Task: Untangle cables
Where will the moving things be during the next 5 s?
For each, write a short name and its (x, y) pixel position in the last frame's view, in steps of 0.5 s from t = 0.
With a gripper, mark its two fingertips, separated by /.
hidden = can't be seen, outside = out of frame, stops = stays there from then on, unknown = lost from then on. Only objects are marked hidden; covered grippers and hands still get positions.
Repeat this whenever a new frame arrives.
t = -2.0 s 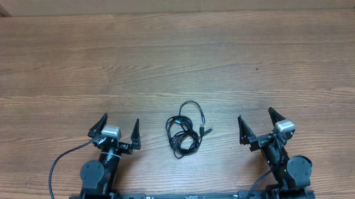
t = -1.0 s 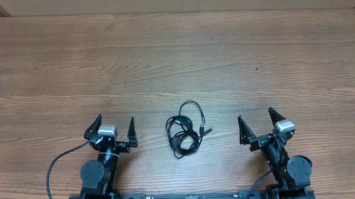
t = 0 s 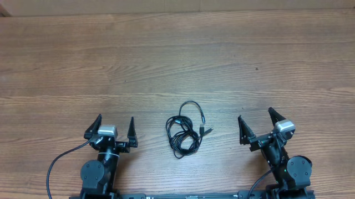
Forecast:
robot's left gripper: (102, 115)/(132, 118) (104, 116)/(133, 119) (108, 120)/(137, 126) (109, 119)/(138, 125) (116, 113)/(143, 119) (118, 111)/(144, 117) (118, 111)/(144, 117) (121, 111)/(146, 118) (123, 111)/(148, 119) (127, 110)/(151, 119) (128, 99)/(153, 108)

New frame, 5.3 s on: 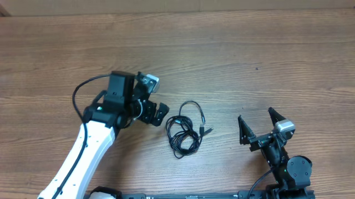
robot's left gripper: (146, 99)/(168, 110) (148, 96)/(171, 108) (150, 106)/(173, 117) (151, 121)/(174, 127) (155, 127)/(178, 134) stops

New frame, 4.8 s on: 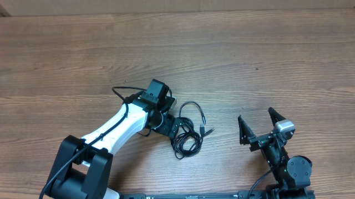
tangled black cables: (187, 133) (186, 133) (185, 132) (183, 126) (180, 108) (181, 104) (184, 103) (193, 97) (201, 89) stops
robot's left gripper: (156, 125)/(177, 132) (156, 126)/(177, 133) (166, 129)/(168, 130) (167, 126)/(167, 126) (172, 101)/(172, 101) (169, 98)/(169, 98) (177, 96)/(178, 96) (189, 90)/(189, 90) (195, 74)/(196, 74) stops
robot's right gripper: (241, 117)/(268, 109) (241, 117)/(268, 109) (241, 117)/(268, 109) (241, 117)/(268, 109) (241, 117)/(268, 109) (237, 119)/(263, 109) (238, 125)/(263, 112) (228, 112)/(251, 102) (219, 113)/(236, 99) stops

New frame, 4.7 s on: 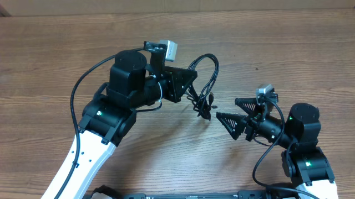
tangled black cables: (203, 88) (201, 89) (196, 89) (190, 88) (188, 88) (182, 83) (186, 81) (196, 86) (193, 91) (193, 100) (195, 113)
robot's left gripper: (196, 74)/(196, 74) (194, 77)/(194, 77) (189, 72)/(189, 72) (185, 72)/(185, 71) (179, 72)/(179, 72) (175, 69)/(175, 69) (178, 64)/(178, 64) (180, 65)/(180, 64) (177, 64)/(177, 60) (151, 76)/(170, 66) (181, 70)/(197, 91)
robot's right gripper: (218, 114)/(235, 101) (218, 114)/(234, 101) (218, 114)/(234, 101) (216, 116)/(230, 100) (216, 116)/(228, 97) (220, 105)/(226, 96) (213, 101)/(219, 94) (202, 109)/(211, 90) (205, 99)/(206, 98) (203, 103)/(203, 103) (203, 116)/(203, 116)

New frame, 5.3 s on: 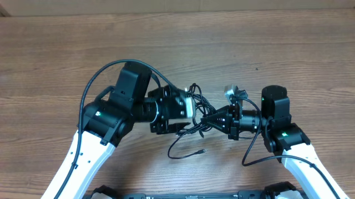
tangled black cables: (194, 117) (193, 125) (191, 130) (190, 134) (189, 134) (190, 134) (193, 131) (196, 129) (196, 126) (197, 120) (195, 113)
robot's left gripper: (186, 99)/(189, 122) (191, 97)/(183, 124) (200, 94)/(190, 117) (205, 100)/(196, 119) (199, 113)/(195, 122) (201, 109)/(193, 126) (197, 117)/(196, 118) (196, 116)/(196, 116) (198, 106)/(198, 106) (194, 95)/(194, 96) (185, 91)/(185, 91)
robot's right gripper: (203, 119)/(203, 119) (203, 128)/(203, 128) (203, 129)/(203, 129) (198, 134)/(198, 134) (198, 134)/(198, 134) (198, 134)/(197, 134) (198, 135)/(198, 134) (199, 139)/(197, 130) (198, 136)/(197, 129) (197, 127)/(196, 123) (201, 115)/(201, 110)

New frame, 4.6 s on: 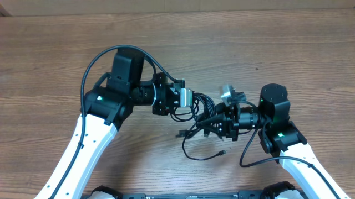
tangled black cables: (197, 118) (194, 112) (192, 105) (190, 98) (192, 98) (193, 98) (194, 101) (194, 102) (190, 98) (185, 106) (185, 111)
robot's left gripper: (192, 94)/(192, 94) (183, 89)/(183, 89) (183, 89)/(183, 89) (178, 66)/(178, 66) (179, 68)/(179, 68) (183, 76)/(183, 76) (184, 88)/(184, 88) (183, 88)/(183, 89) (182, 67)/(183, 67) (178, 60)/(178, 60) (161, 64)/(165, 68)
robot's right gripper: (197, 122)/(197, 118) (201, 118)/(201, 107) (201, 120)/(201, 100) (201, 119)/(201, 104) (200, 117)/(202, 100) (208, 100)/(215, 85) (210, 96)/(219, 83) (211, 96)/(220, 85) (211, 99)/(221, 90) stops

